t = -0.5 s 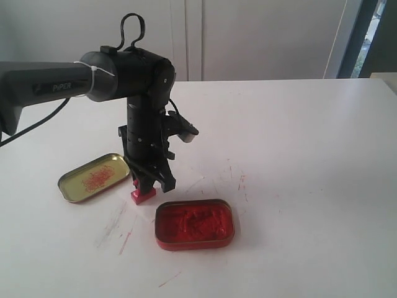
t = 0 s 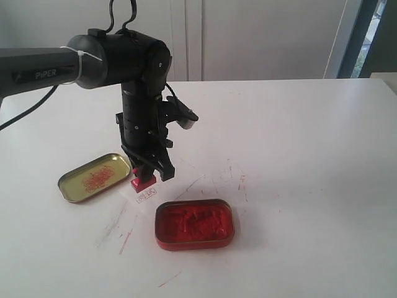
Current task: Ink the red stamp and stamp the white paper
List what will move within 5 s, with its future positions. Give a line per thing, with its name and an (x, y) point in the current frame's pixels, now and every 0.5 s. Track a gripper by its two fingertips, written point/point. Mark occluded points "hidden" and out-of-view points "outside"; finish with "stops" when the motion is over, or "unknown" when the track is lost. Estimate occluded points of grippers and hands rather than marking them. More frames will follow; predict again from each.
red stamp: (143, 179) (141, 169) (139, 160) (145, 144) (139, 168) (130, 205) (121, 237) (119, 240) (115, 240) (110, 242) (109, 242)
robot's left gripper: (143, 175)/(149, 182) (143, 174)/(149, 180) (139, 160)/(146, 165) (146, 140)/(152, 139) (138, 166)/(143, 163) (126, 213)/(131, 210) (118, 247)/(124, 243) (118, 240)/(124, 236) (111, 243)/(125, 236) (78, 245)/(93, 237) (74, 203)/(76, 202)

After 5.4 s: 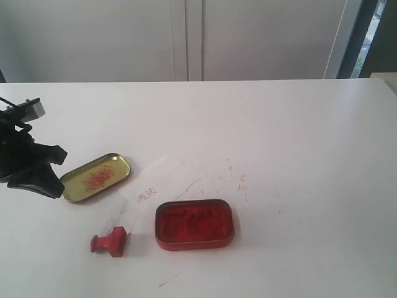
robot's left gripper: (61, 194)/(63, 194) (38, 182)/(40, 182) (13, 176)/(15, 176) outside outside outside outside outside outside outside outside

